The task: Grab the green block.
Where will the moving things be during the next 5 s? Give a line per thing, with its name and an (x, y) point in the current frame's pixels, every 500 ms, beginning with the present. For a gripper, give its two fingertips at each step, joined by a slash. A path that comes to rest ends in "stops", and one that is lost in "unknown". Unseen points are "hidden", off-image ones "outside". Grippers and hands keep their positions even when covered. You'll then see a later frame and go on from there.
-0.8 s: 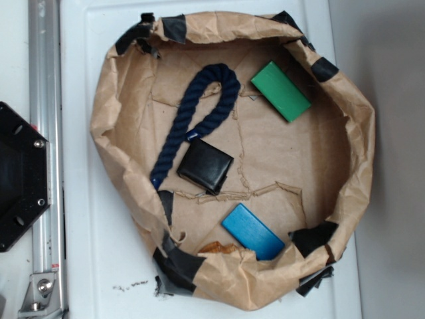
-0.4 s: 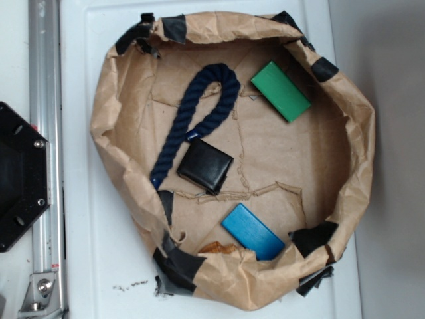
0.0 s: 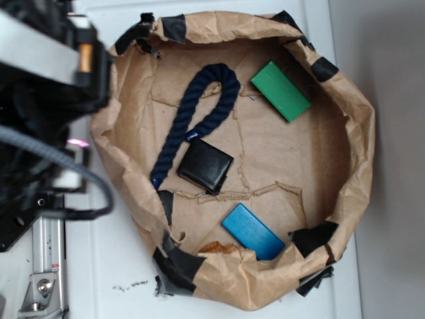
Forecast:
green block: (281, 91) (281, 91) (281, 91) (281, 91) (281, 91) (281, 93) (280, 97) (282, 98) (279, 98) (271, 99) (269, 98)
robot gripper: (46, 143)/(50, 90) (105, 136)/(111, 85) (163, 128)/(171, 79) (221, 121)/(232, 74) (242, 109)/(255, 62) (244, 114)/(260, 66) (238, 132)/(259, 83) (243, 130)/(263, 81) (255, 117)/(271, 75) (257, 114)/(270, 77) (252, 114)/(262, 78)

